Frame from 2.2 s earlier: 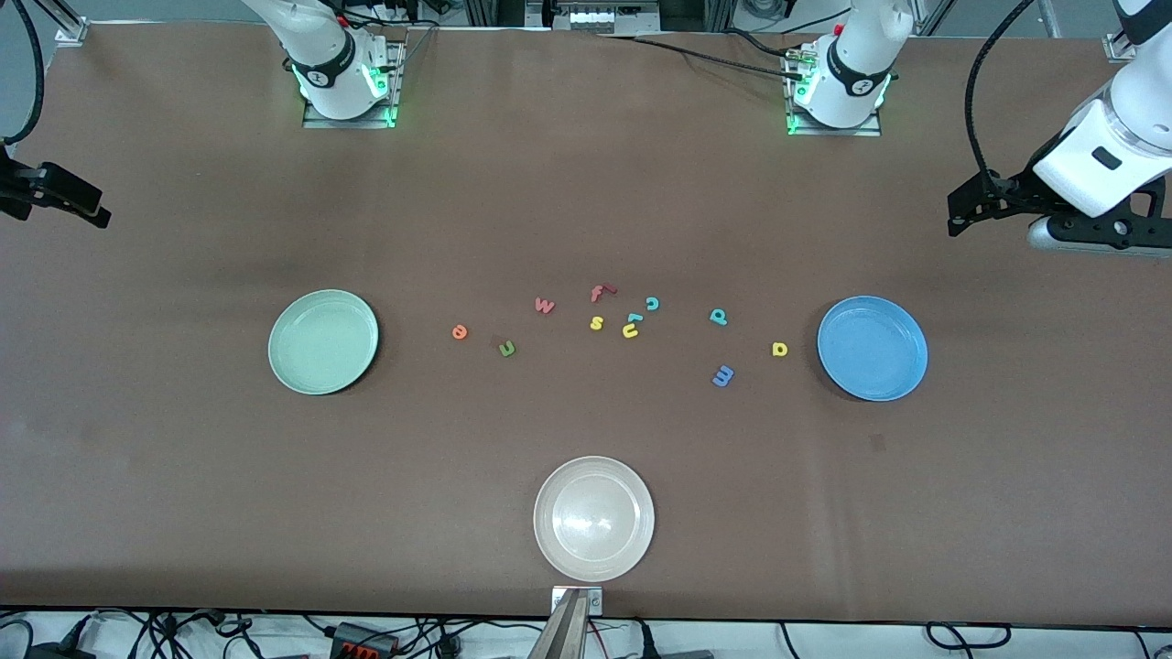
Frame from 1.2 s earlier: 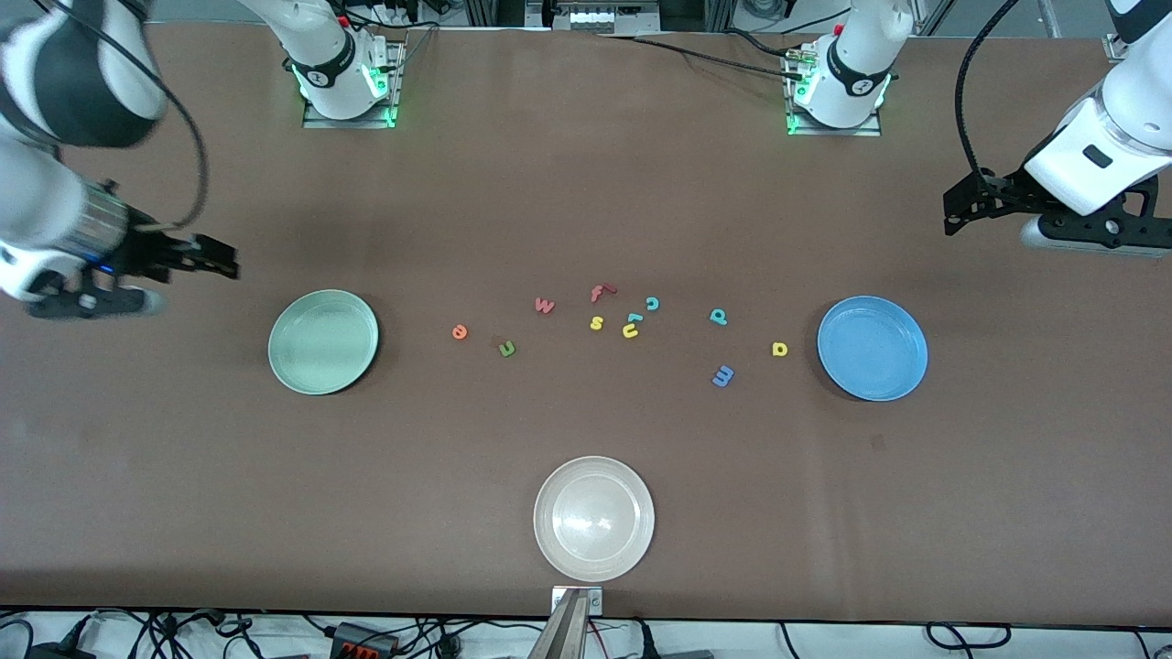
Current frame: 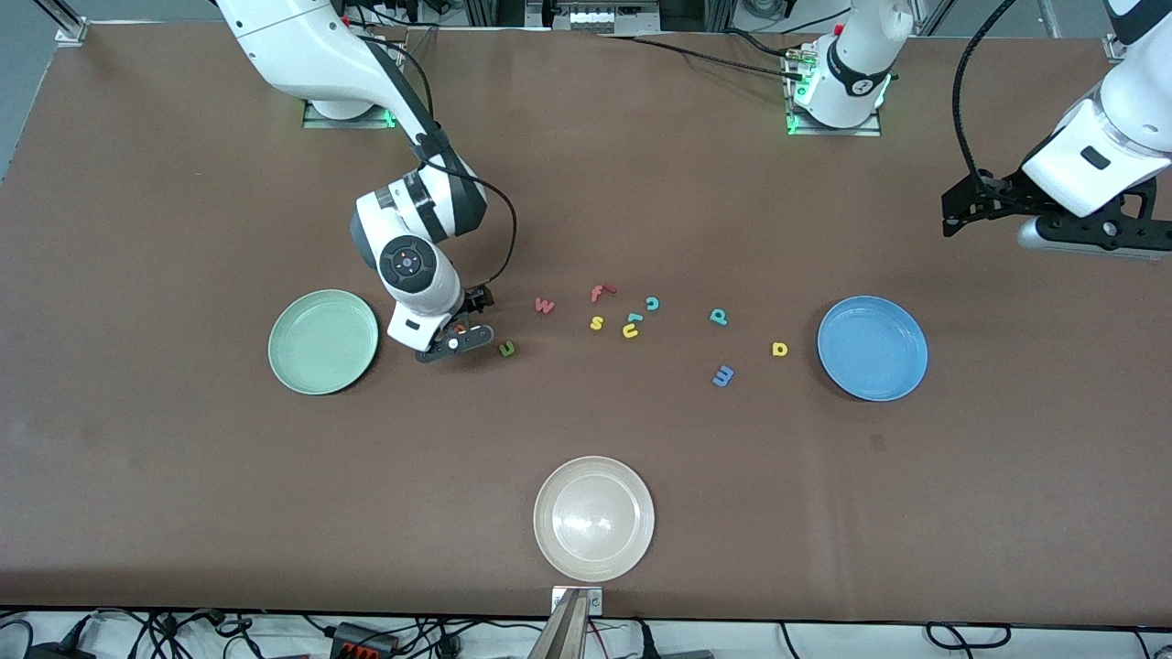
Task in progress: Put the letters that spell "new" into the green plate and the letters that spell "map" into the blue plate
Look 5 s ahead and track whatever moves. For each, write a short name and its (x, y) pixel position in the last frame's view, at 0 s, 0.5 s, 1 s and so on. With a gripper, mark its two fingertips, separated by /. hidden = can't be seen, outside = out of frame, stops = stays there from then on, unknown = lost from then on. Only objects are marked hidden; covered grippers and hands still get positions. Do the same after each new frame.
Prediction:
orange letter e: (460, 331) (460, 331) hidden hidden hidden hidden hidden (333, 326) stops
robot's left gripper: (947, 231)/(1021, 237) (904, 246)/(974, 257) (828, 334)/(889, 349) (750, 367)/(802, 390) (717, 363)/(761, 386) (711, 364)/(746, 384) (714, 373)/(728, 383) (739, 382)/(751, 390) (836, 362)/(850, 369) (835, 345)/(865, 359) (768, 331)/(814, 347)
robot's right gripper: (431, 325)/(476, 309) (438, 334)/(478, 321) (444, 337)/(477, 325) (455, 337)/(468, 332) (390, 343)/(404, 340) (304, 323)/(318, 322) (322, 326)/(339, 325) (363, 350)/(413, 341) (452, 351)/(493, 336) (478, 349)/(514, 335) (488, 354)/(519, 342)

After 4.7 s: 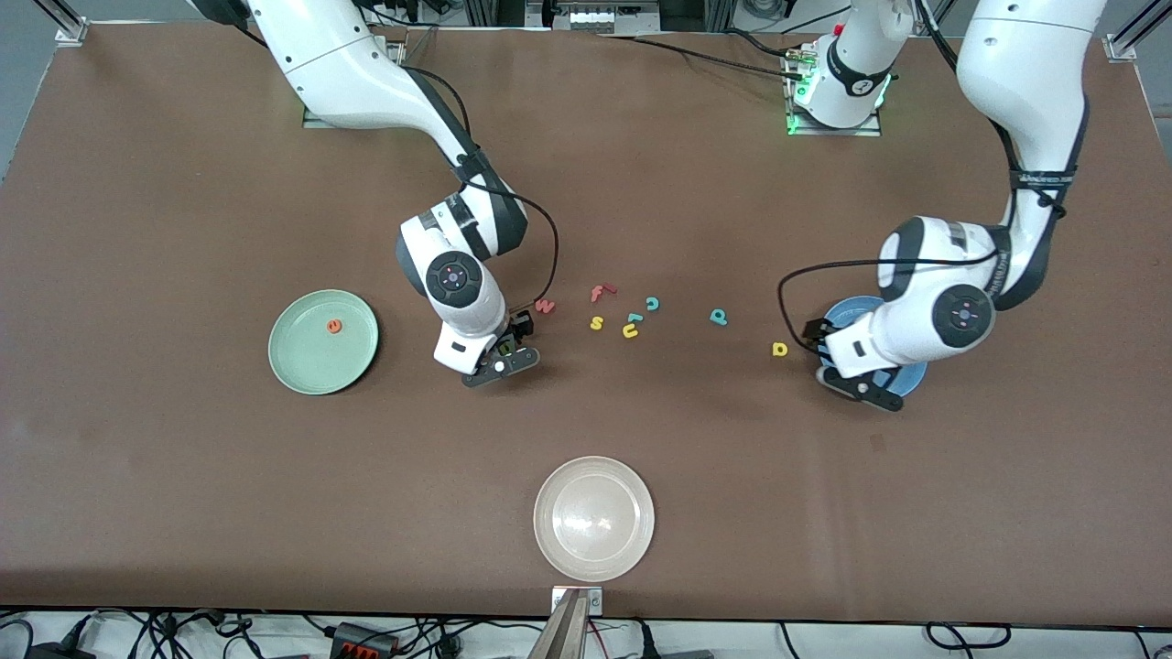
green letter n: (507, 348) hidden hidden hidden hidden hidden hidden hidden (355, 324) stops
yellow letter a: (778, 348) hidden hidden hidden hidden hidden hidden hidden (862, 328) stops
robot's left gripper: (812, 341)/(856, 360) (759, 334)/(802, 347) (760, 344)/(791, 352) (769, 347)/(789, 353) (775, 352)/(789, 356) (836, 334)/(851, 339) (859, 327)/(874, 331) (833, 329)/(876, 344) (740, 312)/(787, 327) (699, 315)/(740, 335) (698, 306)/(735, 325)
robot's right gripper: (482, 353)/(516, 340) (492, 354)/(516, 344) (494, 354)/(515, 345) (489, 363)/(502, 358) (341, 359)/(356, 359) (336, 327)/(350, 328) (342, 323)/(358, 323) (357, 339)/(406, 335) (460, 321)/(505, 300) (516, 311)/(544, 289) (533, 313)/(557, 292)

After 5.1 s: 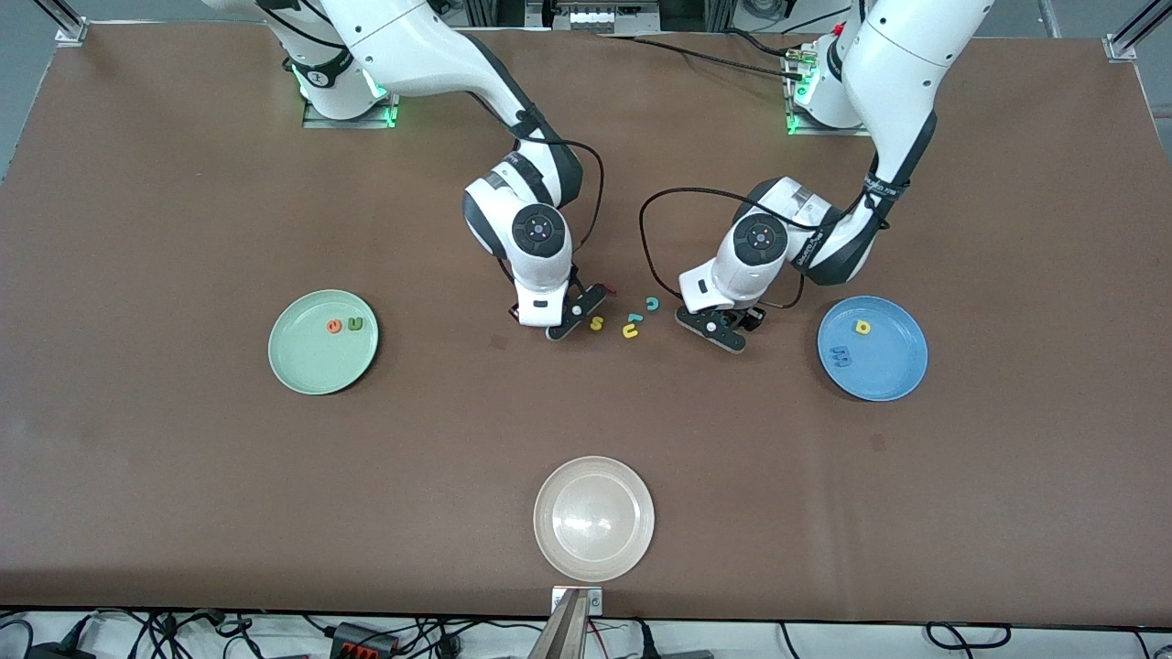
robot's left gripper: (700, 307)/(732, 324) (708, 314)/(723, 322) (779, 340)/(796, 350) (871, 352)/(889, 361) (877, 358)/(902, 372) (868, 350)/(919, 374) (914, 300)/(980, 321) (961, 262)/(1037, 277) (981, 253)/(1057, 263) (964, 236)/(1039, 247) (967, 236)/(1042, 248)
robot's right gripper: (533, 316)/(556, 295) (536, 317)/(552, 302) (527, 315)/(536, 307) (388, 336)/(402, 331) (280, 331)/(295, 329) (291, 333)/(306, 333) (283, 340)/(316, 340) (217, 343)/(275, 346) (217, 352)/(272, 361) (141, 331)/(203, 343) (4, 270)/(77, 283)

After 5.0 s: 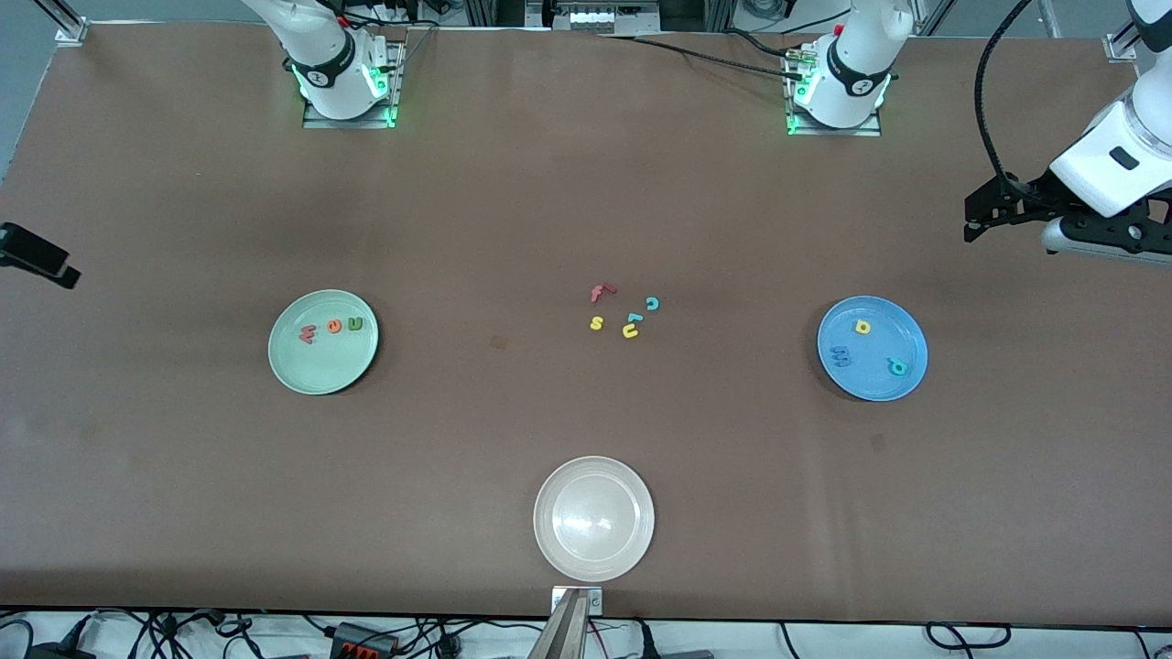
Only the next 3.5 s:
robot's right gripper: (1, 269)/(74, 282) outside/(56, 276) (7, 244)/(80, 254) stops

